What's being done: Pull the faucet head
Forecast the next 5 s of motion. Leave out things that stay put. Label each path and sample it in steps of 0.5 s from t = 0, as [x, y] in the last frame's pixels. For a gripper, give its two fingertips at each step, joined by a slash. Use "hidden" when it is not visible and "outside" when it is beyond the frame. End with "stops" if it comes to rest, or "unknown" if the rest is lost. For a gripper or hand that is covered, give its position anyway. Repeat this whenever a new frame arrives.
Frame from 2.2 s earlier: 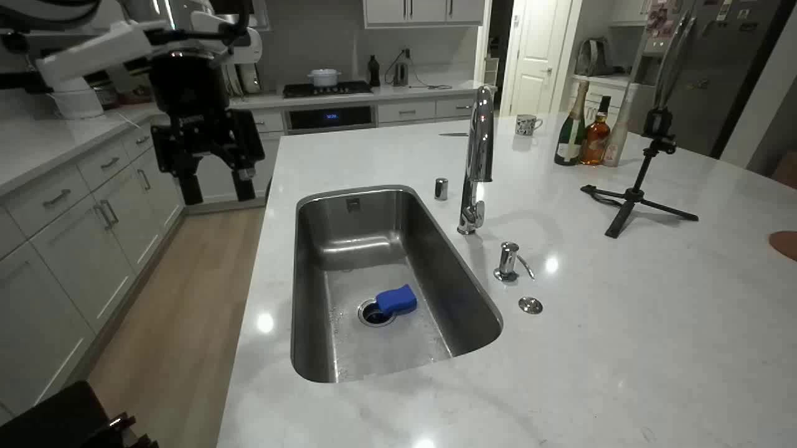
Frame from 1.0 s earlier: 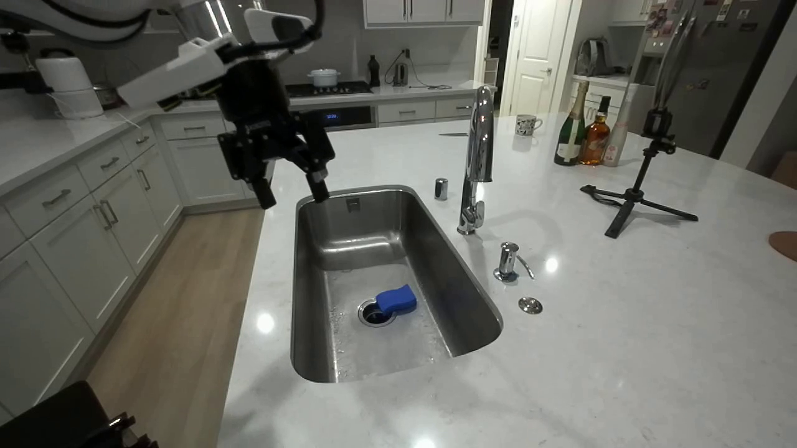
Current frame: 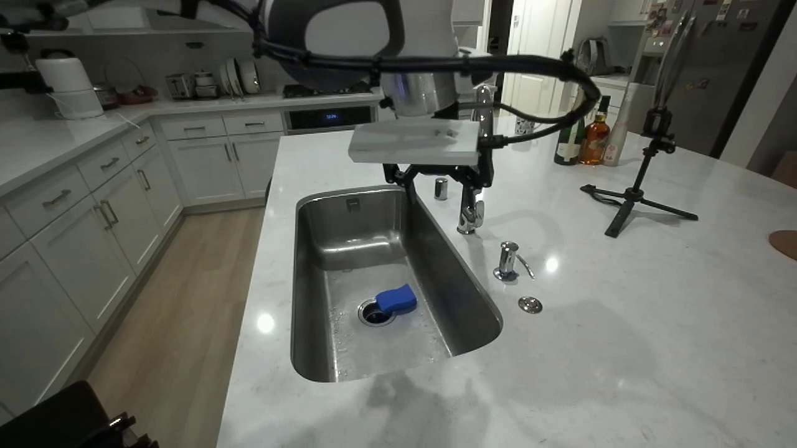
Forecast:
gripper: [472, 204]/[417, 202] [504, 192]/[450, 196] [515, 191]/[462, 194] [501, 175]/[452, 174] [507, 157]/[457, 159] [507, 160]/[457, 161] [513, 144]/[462, 146] [490, 142]/[440, 143] [490, 158]/[444, 160] [498, 155]/[454, 157] [496, 156]/[478, 157]

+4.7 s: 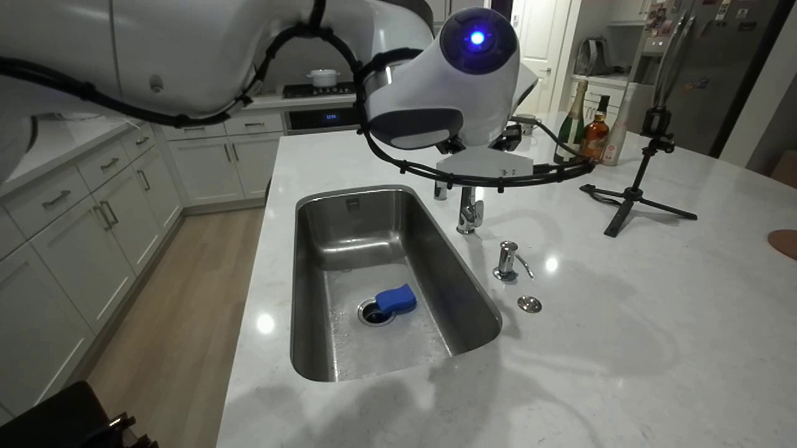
chrome faucet spray head: hidden hidden hidden hidden [486, 180] [484, 203] [476, 217] [473, 233] [474, 245] [468, 250] hidden
gripper: [496, 154]/[461, 156] [493, 158]/[483, 158] [490, 162]/[487, 162] [490, 178]/[489, 178] [485, 190]/[484, 190] [484, 214]/[483, 214] [474, 235]/[474, 234] [469, 255]/[469, 255] stops

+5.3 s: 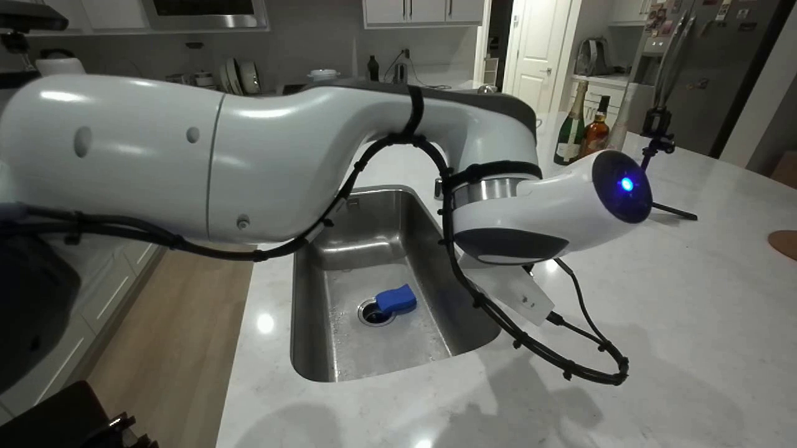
gripper: [483, 257]/[482, 257] [476, 262]/[468, 257] [476, 263]/[465, 256] [476, 263]/[465, 256] [477, 264]/[461, 253] [470, 254]/[432, 234] [446, 243]/[403, 223] [426, 237]/[378, 217] [400, 226]/[349, 210] [376, 198]/[330, 185] [363, 207]/[324, 193]

